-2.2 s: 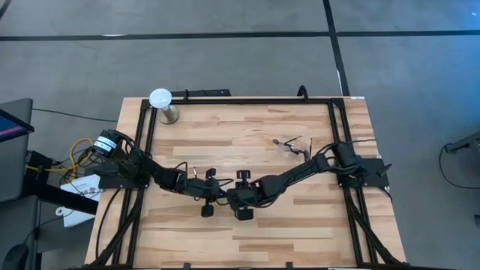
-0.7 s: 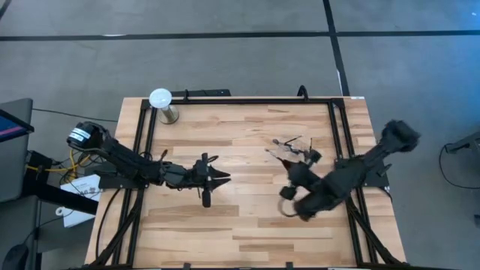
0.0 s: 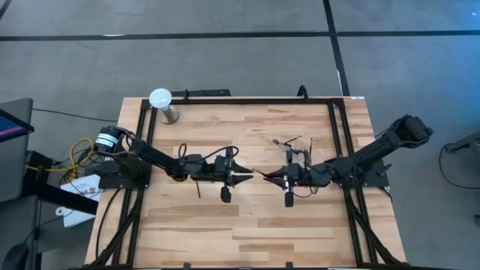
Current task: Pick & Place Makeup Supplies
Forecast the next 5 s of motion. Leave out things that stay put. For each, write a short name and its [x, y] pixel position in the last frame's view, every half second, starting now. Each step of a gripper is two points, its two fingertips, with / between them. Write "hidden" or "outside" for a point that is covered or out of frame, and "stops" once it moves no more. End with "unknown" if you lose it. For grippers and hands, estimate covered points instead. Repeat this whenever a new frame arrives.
small gold-tipped makeup brush: [265, 175] [253, 177] [254, 176] [267, 158] [280, 140] stops
robot's left gripper: [253, 173]/[253, 176] [253, 173]/[253, 178] [253, 175]/[253, 176] [256, 156]/[256, 157] [278, 132]/[279, 133] [279, 137]/[279, 138] [277, 133]/[279, 137] [278, 132]/[280, 137] [250, 155]/[250, 158] [210, 176]/[212, 180] [195, 173]/[198, 176]
robot's right gripper: [264, 177]/[264, 176] [252, 180]/[252, 180] [252, 179]/[252, 177] [273, 172]/[274, 166] [288, 167]/[289, 162] [286, 166]/[287, 161] [286, 166]/[287, 161] [286, 166]/[287, 161] [278, 166]/[280, 162] [268, 167]/[270, 162] [267, 168]/[268, 163]

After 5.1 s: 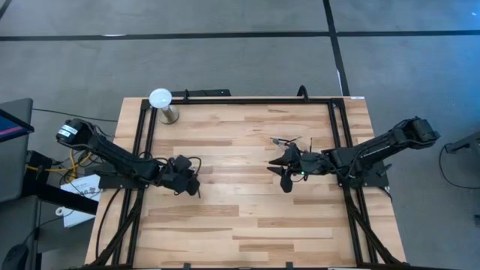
thin black makeup brush: [197, 183] hidden hidden [214, 170] [215, 171] [216, 173] [216, 175] [215, 176] [217, 177] [223, 175] hidden
robot's left gripper: [195, 172]/[198, 175] [193, 169]/[197, 172] [198, 169]/[199, 170] [209, 168]/[209, 168] [221, 165]/[221, 165] [222, 167]/[222, 167] [223, 168]/[223, 168] [223, 169]/[223, 169] stops
robot's right gripper: [267, 168]/[268, 163] [267, 168]/[268, 163] [267, 167]/[268, 163] [265, 167]/[266, 162] [244, 174]/[244, 169] [219, 176]/[219, 171] [217, 175]/[217, 171] [217, 175]/[217, 174] [217, 175]/[217, 175] [228, 169]/[228, 169] [298, 143]/[298, 143]

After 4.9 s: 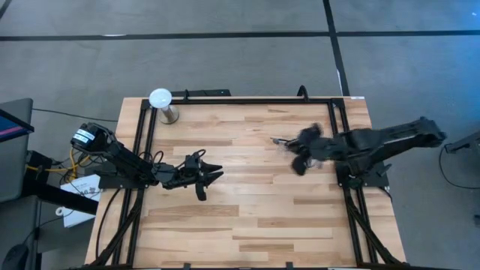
robot's left gripper: [223, 168]/[224, 173] [223, 168]/[224, 173] [223, 168]/[224, 173] [208, 160]/[208, 162] [184, 150]/[184, 150] [182, 146]/[182, 146] [184, 144]/[184, 144] [186, 138]/[186, 138] [187, 137]/[187, 137] stops
robot's right gripper: [283, 147]/[283, 147] [316, 144]/[317, 144] [311, 152]/[313, 150] [310, 151]/[311, 148] [319, 159]/[319, 155] [327, 164]/[326, 160] [316, 174]/[315, 170] [308, 170]/[307, 166] [301, 164]/[301, 161] stops

